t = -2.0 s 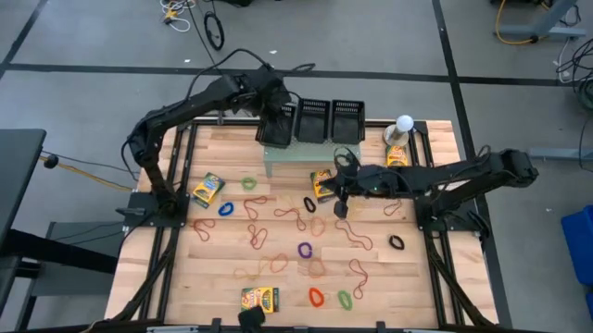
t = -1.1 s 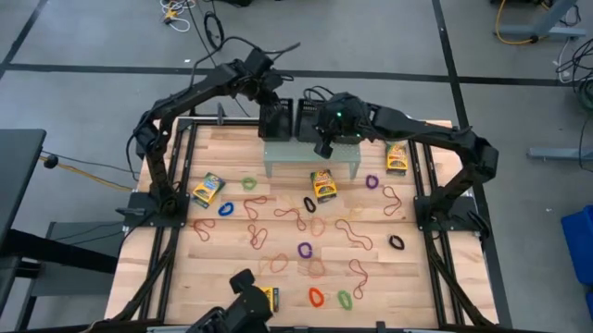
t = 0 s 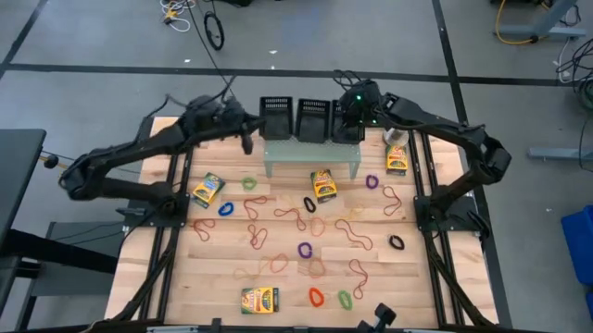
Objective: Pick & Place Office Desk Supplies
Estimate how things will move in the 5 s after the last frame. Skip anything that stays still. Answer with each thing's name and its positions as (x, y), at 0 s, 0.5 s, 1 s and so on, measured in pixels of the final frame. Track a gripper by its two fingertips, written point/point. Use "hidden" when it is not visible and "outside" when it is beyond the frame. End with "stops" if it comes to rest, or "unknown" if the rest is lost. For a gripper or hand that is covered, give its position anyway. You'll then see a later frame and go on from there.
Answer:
purple hair tie: (305, 250) (305, 250) (305, 250) (305, 250) (305, 250) hidden hidden hidden hidden (344, 118) hidden
robot's left gripper: (266, 119)/(266, 119) (252, 137)/(253, 137) (256, 161)/(256, 161) (252, 179)/(252, 179) (252, 192)/(252, 192) (252, 192)/(252, 192) (252, 192)/(252, 193) (253, 189)/(253, 190) stops
robot's right gripper: (338, 116)/(338, 116) (331, 117)/(331, 117) (336, 119)/(336, 119) (335, 180)/(335, 180) (346, 230)/(349, 223) (312, 245)/(316, 237) (306, 247)/(308, 242) (313, 203)/(314, 202) (348, 111)/(349, 111) (351, 110)/(351, 110) (345, 115)/(350, 111)

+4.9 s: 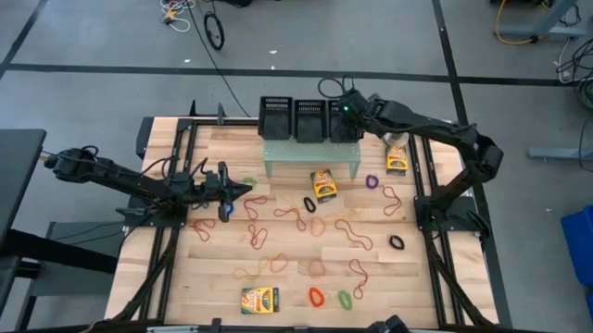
red rubber band: (257, 237) (257, 237) (257, 237) (257, 237) (257, 239) (261, 240) (266, 205) (271, 132) (273, 119) (276, 123) (278, 124)
robot's left gripper: (252, 188)/(252, 188) (251, 190)/(251, 191) (273, 206)/(273, 207) (258, 231)/(257, 237) (255, 233)/(255, 246) (259, 234)/(259, 236) (275, 195)/(275, 196) (277, 118)/(277, 118) (279, 104)/(279, 105) (272, 108)/(277, 115) (262, 113)/(266, 123)
robot's right gripper: (346, 117)/(349, 115) (350, 122)/(356, 117) (339, 176)/(339, 174) (339, 187)/(339, 187) stops

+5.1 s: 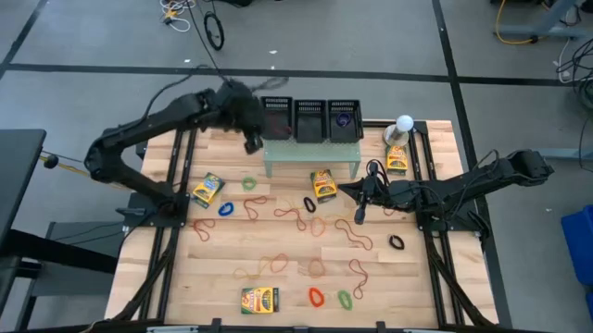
green hair tie: (248, 183) hidden hidden (248, 183) hidden hidden hidden hidden hidden (296, 214) (300, 215)
robot's left gripper: (264, 123)/(267, 130) (270, 179)/(270, 180) (270, 195)/(270, 195) (263, 195)/(265, 200) (250, 188)/(257, 198) (249, 181)/(256, 189) (256, 190)/(256, 191) (271, 206)/(271, 207) (279, 207)/(279, 208) (298, 215)/(298, 216) (299, 215)/(299, 216)
robot's right gripper: (338, 187)/(338, 186) (337, 188)/(338, 187) (335, 191)/(336, 191) (331, 196)/(331, 195) (331, 195)/(331, 195) (331, 195)/(331, 195) (331, 195)/(331, 195) (331, 195)/(331, 195) (331, 196)/(331, 195) (330, 198)/(331, 198) (321, 209)/(321, 205)

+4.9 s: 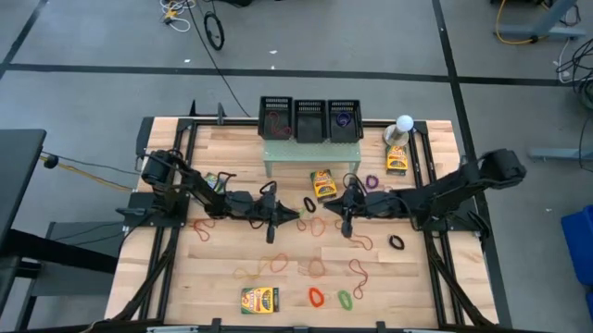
green hair tie: (300, 215) (300, 215) (300, 215) (300, 215) (300, 218) (301, 220) (302, 219) (301, 217) (300, 216) (313, 187) (335, 139)
robot's left gripper: (299, 215)/(299, 216) (299, 215)/(299, 216) (299, 215)/(299, 216) (299, 215)/(299, 216) (299, 215)/(299, 216) (299, 215)/(299, 216) (299, 215)/(299, 216) (299, 214)/(299, 215) (298, 213)/(298, 218) (276, 197)/(277, 203) (265, 189)/(265, 190)
robot's right gripper: (323, 207)/(324, 205) (316, 211)/(317, 204) (315, 210)/(317, 200) (309, 211)/(311, 200) (300, 217)/(301, 206) (304, 216)/(306, 204) (304, 220)/(304, 208) (302, 214)/(302, 211) (303, 213)/(303, 212) (314, 202)/(315, 201) (344, 136)/(345, 136)

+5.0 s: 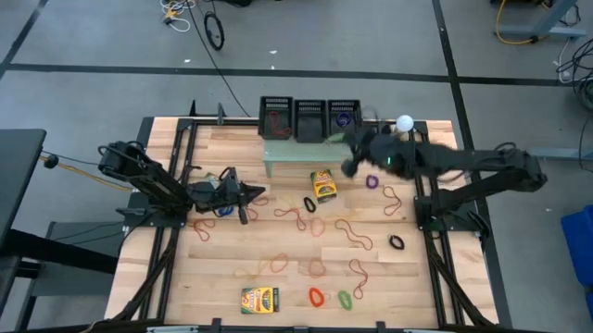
green hair tie: (335, 139) (342, 116) (341, 124) stops
yellow crayon box: (323, 186) (323, 186) (323, 186) (323, 186) (323, 186) (323, 187) (320, 190) (317, 193) (312, 195) (304, 203) (304, 206)
robot's left gripper: (265, 189)/(265, 190) (265, 189)/(266, 190) (265, 189)/(266, 190) (265, 189)/(266, 190) (266, 193)/(266, 194) (266, 194)/(267, 195) (266, 195)/(267, 196) (267, 196)/(267, 198) (281, 195)/(282, 204) (289, 197)/(290, 208) (292, 201)/(291, 212)
robot's right gripper: (344, 136)/(345, 136) (346, 116)/(347, 115) (347, 117)/(354, 112) (347, 170)/(348, 169) (336, 202)/(337, 202) (330, 189)/(341, 190) (331, 191)/(334, 191) (332, 198)/(333, 198) (323, 191)/(323, 191) (313, 197)/(313, 197) (312, 198)/(312, 198)

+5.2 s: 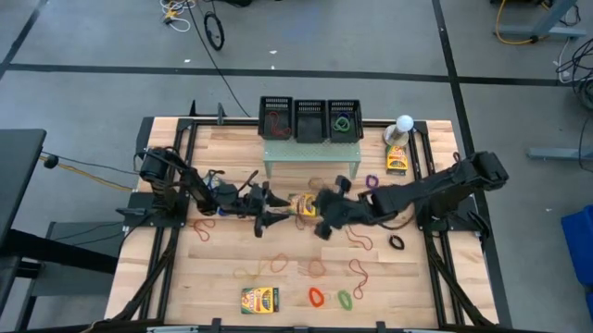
yellow crayon box: (305, 204) (303, 205) (302, 205) (300, 205) hidden hidden hidden hidden hidden (345, 189) (333, 165)
robot's left gripper: (291, 204)/(289, 215) (290, 209)/(289, 215) (289, 209)/(289, 216) (289, 209)/(289, 216) (277, 202)/(277, 208) stops
robot's right gripper: (312, 203)/(312, 203) (319, 206)/(329, 203) (304, 208)/(315, 206) (305, 207)/(309, 206) (307, 208)/(309, 206) (330, 196)/(331, 192) (334, 199)/(334, 196) (340, 198)/(343, 187) (353, 199)/(356, 182) (350, 203)/(351, 192) (341, 180)/(342, 173)

